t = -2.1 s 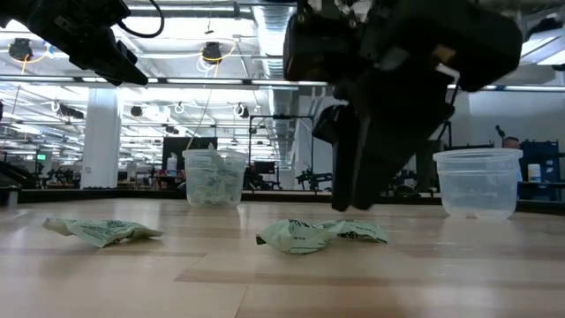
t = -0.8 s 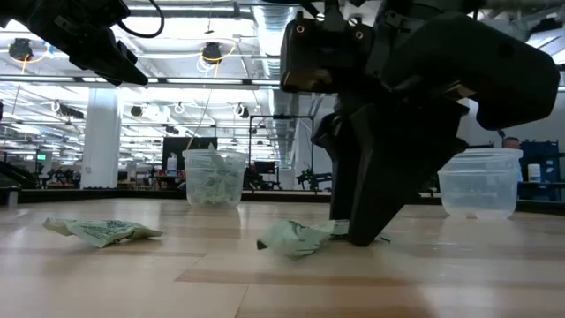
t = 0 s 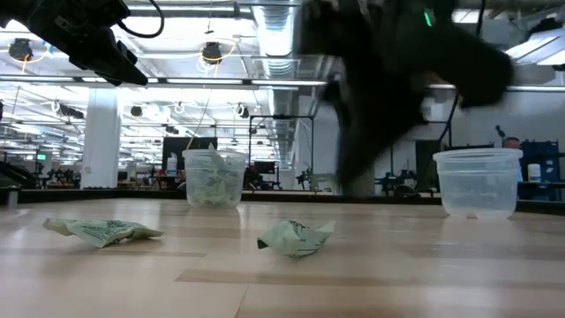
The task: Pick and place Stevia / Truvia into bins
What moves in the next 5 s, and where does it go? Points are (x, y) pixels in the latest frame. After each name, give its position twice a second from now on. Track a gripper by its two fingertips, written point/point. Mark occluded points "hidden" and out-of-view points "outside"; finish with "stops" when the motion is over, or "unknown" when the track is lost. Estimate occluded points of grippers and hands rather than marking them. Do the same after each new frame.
green sweetener packet: (351, 183) hidden (236, 107) (218, 143) (218, 166) stops
robot's right gripper: (341, 186)/(341, 186) (265, 8)/(265, 8) (229, 106)/(229, 106) (209, 126)/(209, 128) (219, 118)/(220, 123) outside/(288, 13) (391, 81)/(363, 92) (314, 57)/(287, 69) (306, 138)/(274, 143) (327, 175)/(281, 173) (328, 217)/(284, 212)

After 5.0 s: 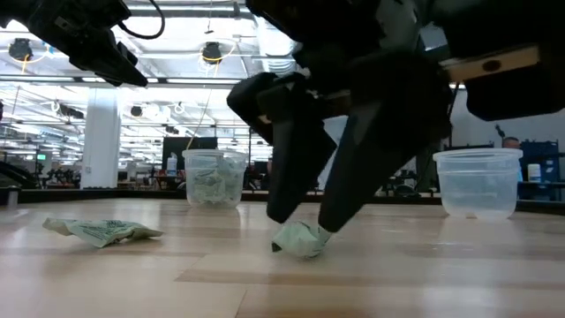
crumpled green sweetener packet: (301, 239) (305, 238) (308, 238) (301, 230) (276, 151) (238, 73) (227, 127) (222, 156) (220, 163) stops
robot's right gripper: (328, 217)/(284, 212) (332, 237)/(298, 231) (336, 239)/(304, 234) (319, 235)/(316, 235) (286, 153)/(286, 153) (235, 59)/(235, 59) (225, 132)/(225, 132) (218, 130)/(219, 132) (221, 91)/(220, 96) (206, 35)/(193, 43) (169, 144)/(149, 143)

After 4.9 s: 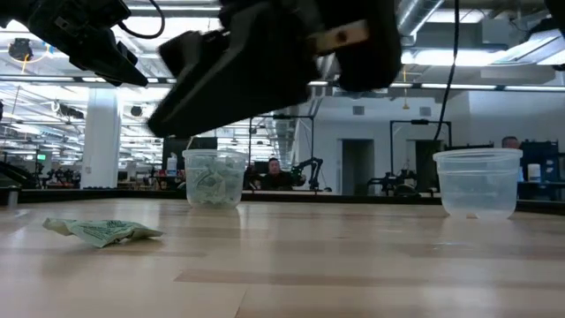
green sweetener packet: (102, 232) (102, 232) (102, 233) (107, 225) (148, 161) (190, 113) (233, 90) (220, 120) (207, 150) (205, 155) (205, 155)
robot's right gripper: (182, 125)/(165, 126) (137, 169)/(105, 163) (137, 215)/(115, 205) (132, 244)/(117, 236) (143, 228)/(142, 228) (201, 77)/(201, 77) (229, 87)/(229, 87) (221, 139)/(222, 140) (226, 140)/(227, 144) (228, 126)/(228, 131) (264, 65)/(263, 69)

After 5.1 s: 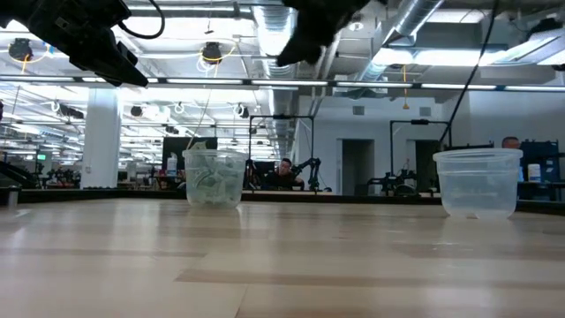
robot's left gripper: (147, 82)/(147, 82) (147, 82)/(147, 82) (147, 82)/(147, 82) (142, 77)/(142, 77) (143, 78)/(143, 78) (149, 82)/(149, 82) (184, 33)/(184, 33) outside outside outside outside
robot's right gripper: (278, 63)/(277, 66) (343, 64)/(342, 64) outside outside outside (468, 0)/(468, 0) outside outside outside outside (474, 8)/(474, 8)

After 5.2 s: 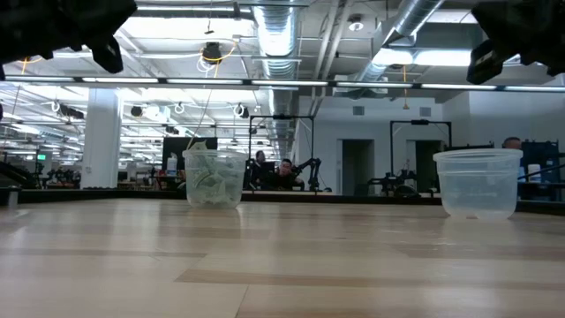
robot's left gripper: (135, 3)/(135, 3) (140, 22)/(140, 22) (140, 68)/(140, 68) (144, 85)/(144, 85) stops
robot's right gripper: (474, 11)/(474, 11) (470, 34)/(470, 34) (467, 71)/(467, 71) stops

